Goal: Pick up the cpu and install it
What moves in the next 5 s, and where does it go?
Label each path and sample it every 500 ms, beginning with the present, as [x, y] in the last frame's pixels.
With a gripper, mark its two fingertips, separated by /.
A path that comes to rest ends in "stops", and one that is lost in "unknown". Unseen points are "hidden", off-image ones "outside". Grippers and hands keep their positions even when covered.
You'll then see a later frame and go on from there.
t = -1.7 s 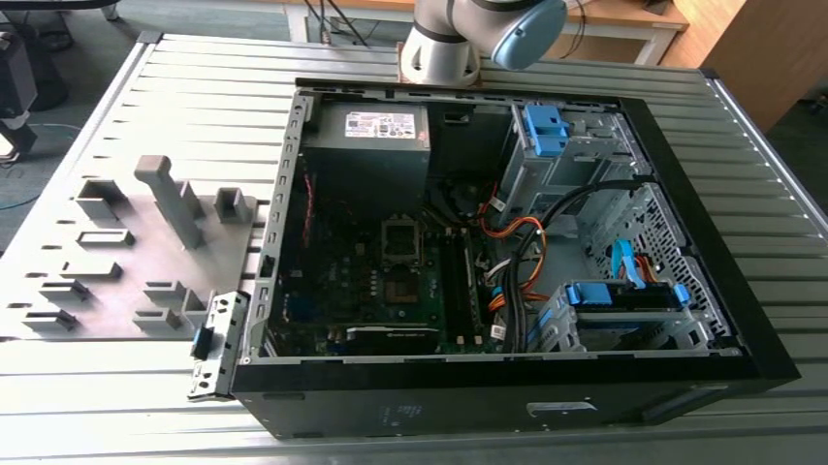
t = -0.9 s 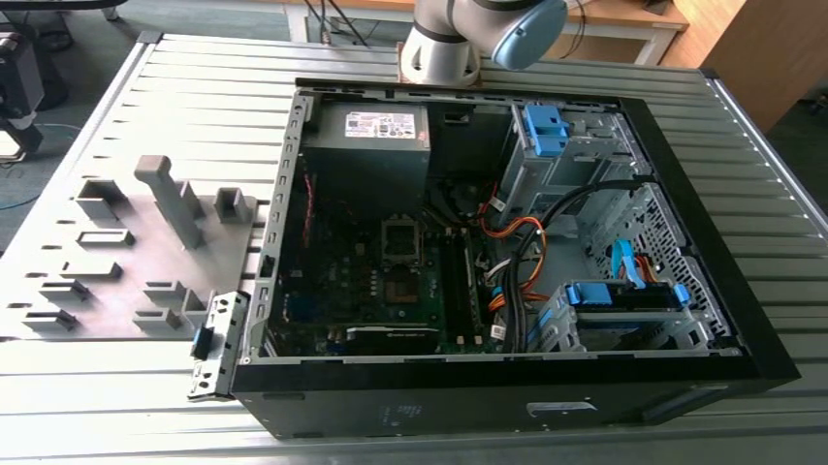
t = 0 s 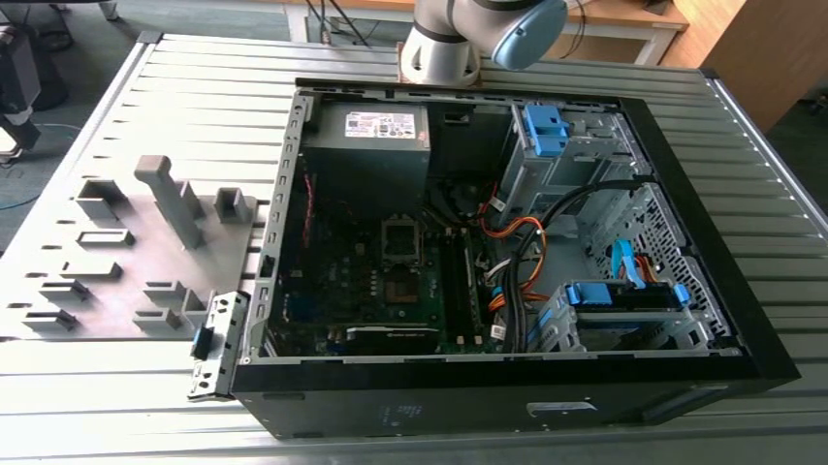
silver square CPU: [4, 143] [5, 143] [7, 141] [15, 141] [24, 142] [33, 142] [44, 142] [56, 142] [63, 142] [67, 142] [70, 142]
gripper: [31, 153]/outside [33, 153]/outside [39, 153]/outside [48, 153]/[1, 154] [56, 153]/[10, 154] [65, 153]/[18, 154] [75, 153]/[29, 154] [88, 153]/[42, 154] [99, 153]/[53, 154] stops

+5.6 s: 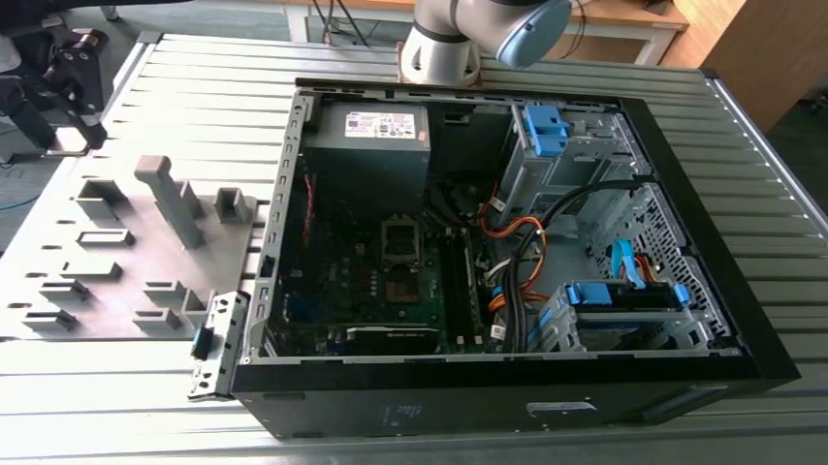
silver square CPU: [70, 142] [78, 142] [88, 142] [101, 142] [114, 142] [128, 142] [141, 143] [155, 143] [160, 144] [165, 144] [170, 144]
gripper: [98, 151]/[53, 152] [106, 151]/[61, 152] [118, 151]/[73, 152] [131, 151]/[86, 152] [145, 152]/[100, 152] [159, 152]/[114, 153] [172, 152]/[127, 153] [186, 152]/[142, 153] [198, 152]/[154, 153] stops

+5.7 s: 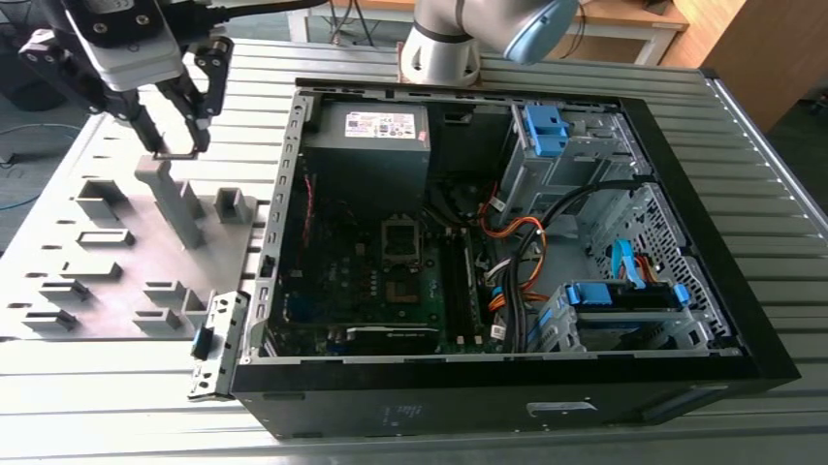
silver square CPU: [177, 145] [190, 145] [208, 146] [227, 146] [247, 147] [263, 148] [283, 149] [302, 150] [318, 151] [336, 152] [360, 152]
gripper: [206, 152]/[162, 153] [220, 152]/[176, 153] [237, 152]/[194, 153] [255, 152]/[212, 153] [273, 152]/[231, 153] [291, 153]/[249, 153] [308, 153]/[266, 153] [326, 153]/[284, 154] [344, 154]/[303, 154] [364, 154]/[323, 155] [382, 155]/[342, 155]

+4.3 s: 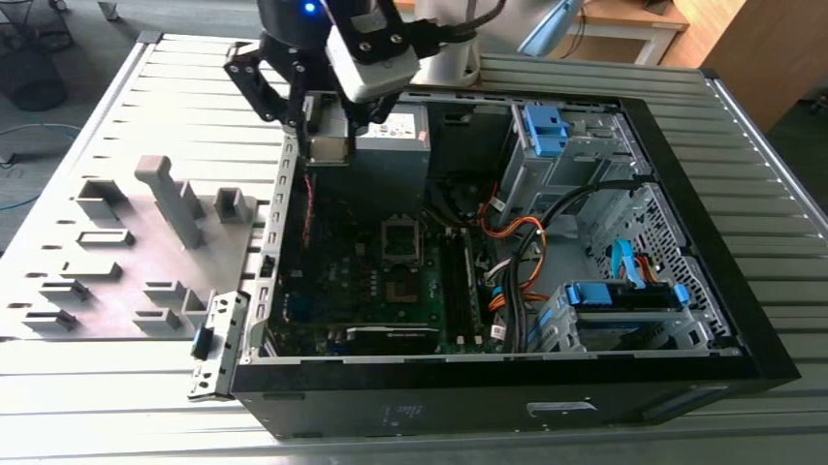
silver square CPU: [327, 151] [348, 152] [366, 153] [378, 154] [386, 154] [389, 154] [389, 154] [389, 157] [389, 160] [389, 163] [389, 168]
gripper: [356, 154]/[315, 154] [375, 155]/[335, 155] [392, 155]/[352, 156] [401, 156]/[361, 156] [410, 156]/[371, 157] [411, 156]/[372, 157] [411, 156]/[372, 157] [411, 158]/[372, 158] [412, 163]/[372, 163] stops

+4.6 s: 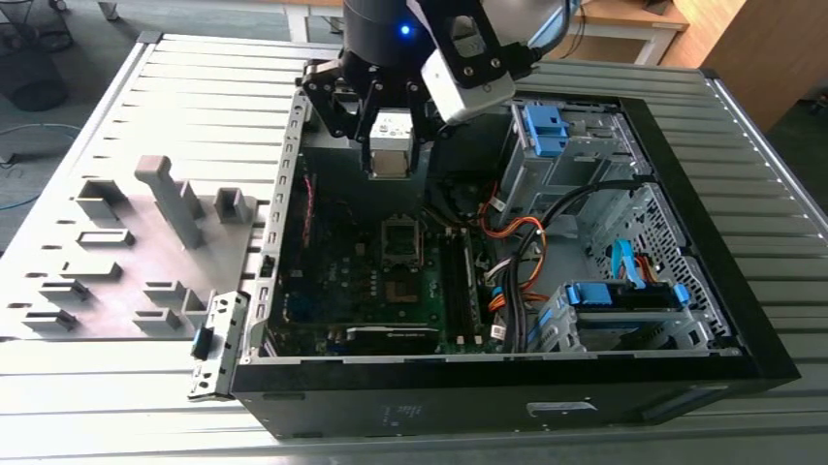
silver square CPU: [389, 164] [389, 169] [389, 174] [388, 179] [388, 183] [388, 187] [387, 192] [387, 196] [387, 203] [387, 209] [387, 214]
gripper: [412, 166]/[372, 167] [412, 167]/[371, 167] [412, 173]/[372, 173] [411, 180]/[372, 181] [411, 187]/[372, 188] [410, 192]/[372, 193] [410, 193]/[372, 194] [410, 198]/[372, 198] [410, 205]/[372, 206] [409, 212]/[373, 213] [409, 218]/[373, 218]

